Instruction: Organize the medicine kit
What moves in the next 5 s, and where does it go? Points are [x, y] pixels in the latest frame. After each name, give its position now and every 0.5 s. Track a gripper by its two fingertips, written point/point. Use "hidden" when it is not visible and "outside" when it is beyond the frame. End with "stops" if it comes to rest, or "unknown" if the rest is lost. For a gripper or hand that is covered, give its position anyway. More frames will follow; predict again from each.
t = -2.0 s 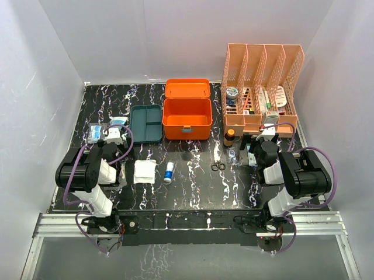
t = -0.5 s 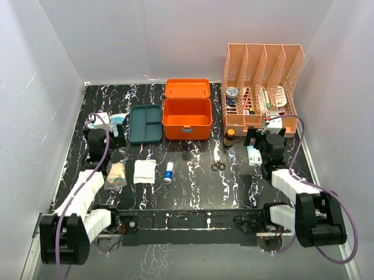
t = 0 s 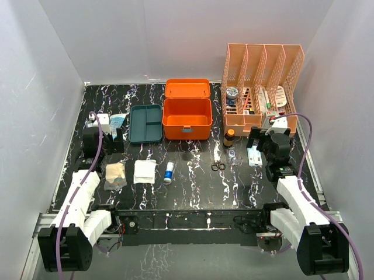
white bottle with green label: hidden hidden [90, 163] [90, 163] [90, 163] [90, 163] [90, 163] [91, 163] [94, 164] [92, 160] [78, 139]
robot's left gripper: [98, 142]/[119, 141] [88, 127]/[108, 124] [70, 141]/[90, 137] [78, 151]/[98, 149] [83, 159]/[101, 157] [83, 161]/[102, 160] [87, 164]/[103, 164] [89, 163]/[103, 163] [92, 162]/[100, 162] [90, 159]/[97, 159] [79, 139]/[87, 140]
robot's right gripper: [250, 134]/[272, 135] [248, 134]/[269, 135] [247, 135]/[268, 137] [243, 138]/[264, 140] stops

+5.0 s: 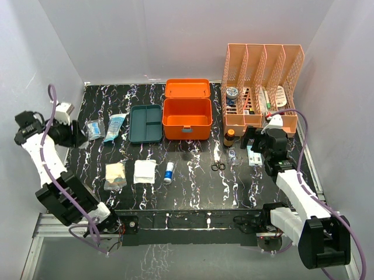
white bottle with green label: [78, 138] [116, 106] [156, 92] [177, 104] hidden hidden hidden [185, 124] stops
robot's left gripper: [79, 137]/[87, 138] [117, 103]/[124, 106] [160, 88]/[165, 93] [177, 100]/[180, 108] [177, 114]/[177, 122] [174, 115]/[173, 122] [175, 112]/[174, 125] [177, 105]/[179, 119] [173, 88]/[186, 105] [154, 85]/[172, 91] [154, 93]/[171, 98]
robot's right gripper: [242, 137]/[263, 139] [243, 131]/[264, 133] [247, 130]/[268, 133] [249, 135]/[269, 140] [251, 137]/[272, 143] [252, 139]/[273, 145] [252, 139]/[273, 146] [250, 141]/[271, 147] [242, 142]/[263, 146] [226, 140]/[246, 141] [220, 143]/[240, 143]

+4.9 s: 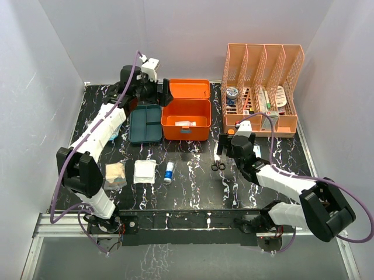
robot's left gripper: [155, 92]/[172, 97] [151, 95]/[168, 100] [147, 94]/[163, 99] [147, 96]/[162, 100] [146, 96]/[161, 101] [145, 98]/[159, 102] [144, 98]/[157, 102] [142, 100]/[156, 103] [140, 101]/[154, 104] [136, 103]/[151, 106] [131, 108]/[147, 113]
robot's right gripper: [220, 143]/[240, 143] [219, 142]/[240, 143] [219, 140]/[237, 141] [220, 138]/[236, 140] [222, 137]/[237, 140] [223, 137]/[236, 139] [226, 136]/[233, 138] [224, 136]/[231, 137] [222, 129]/[230, 129] [208, 103]/[217, 102] [197, 102]/[205, 99]

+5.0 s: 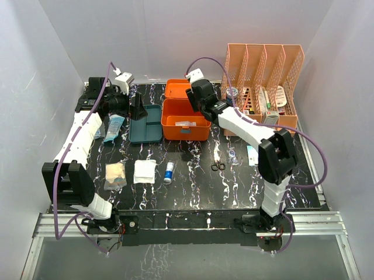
white gauze packet: [145, 171] [145, 171] [145, 171] [145, 171] [145, 171] [145, 171] [145, 171] [145, 171] [145, 171] [145, 170] [152, 142]
robot's left gripper: [131, 108]/[147, 113] [130, 109]/[146, 115] [130, 112]/[146, 118] [129, 112]/[145, 118] [129, 112]/[145, 118] [129, 113]/[145, 119] [125, 130]/[141, 136] [131, 157]/[149, 157] [134, 169]/[153, 167] [144, 170]/[146, 170] [146, 137]/[148, 137]
robot's right gripper: [196, 102]/[204, 99] [185, 112]/[190, 106] [187, 117]/[191, 110] [187, 120]/[190, 113] [184, 123]/[190, 111] [182, 121]/[189, 109] [205, 85]/[226, 73] [215, 99]/[237, 90] [227, 101]/[251, 94] [234, 100]/[258, 94] [238, 99]/[263, 93]

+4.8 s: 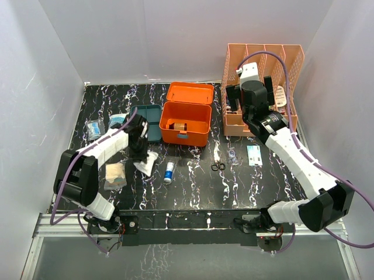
white gauze packet: [146, 163] [164, 101] [184, 111] [197, 116] [197, 117] [199, 125] stops
robot's left gripper: [144, 162]/[145, 162] [162, 100]/[164, 101] [189, 116]/[190, 116] [195, 118]/[196, 118] [196, 120]/[198, 120] [193, 122]/[202, 119] [187, 116]/[196, 116] [161, 127]/[172, 129] [160, 154]/[170, 155] [160, 172]/[172, 172] [166, 173]/[167, 173]
robot's right gripper: [238, 97]/[264, 92] [242, 98]/[269, 94] [249, 102]/[276, 101] [250, 107]/[277, 106] [253, 110]/[280, 109] [253, 112]/[281, 112] [252, 113]/[278, 112] [244, 112]/[270, 110] [240, 113]/[265, 111] [238, 117]/[263, 115] [234, 120]/[257, 117]

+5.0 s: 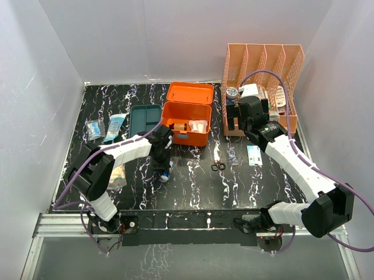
blue and white bandage roll: [167, 171] [169, 149] [175, 130] [177, 116] [171, 114] [170, 119] [168, 123] stops
robot's left gripper: [166, 173]/[168, 173] [168, 152]/[170, 152] [176, 126]/[178, 127] [173, 115]/[175, 115] [171, 116]/[173, 116] [167, 123]/[173, 123] [165, 118]/[172, 119] [114, 97]/[125, 96] [112, 116]/[123, 116] [108, 123]/[120, 123] [114, 127]/[116, 127]
robot's right gripper: [234, 120]/[258, 117] [227, 120]/[250, 116] [211, 109]/[232, 105] [209, 107]/[231, 102] [210, 109]/[231, 103] [210, 111]/[231, 105] [211, 110]/[232, 105] [212, 114]/[233, 109] [213, 118]/[234, 113] stops

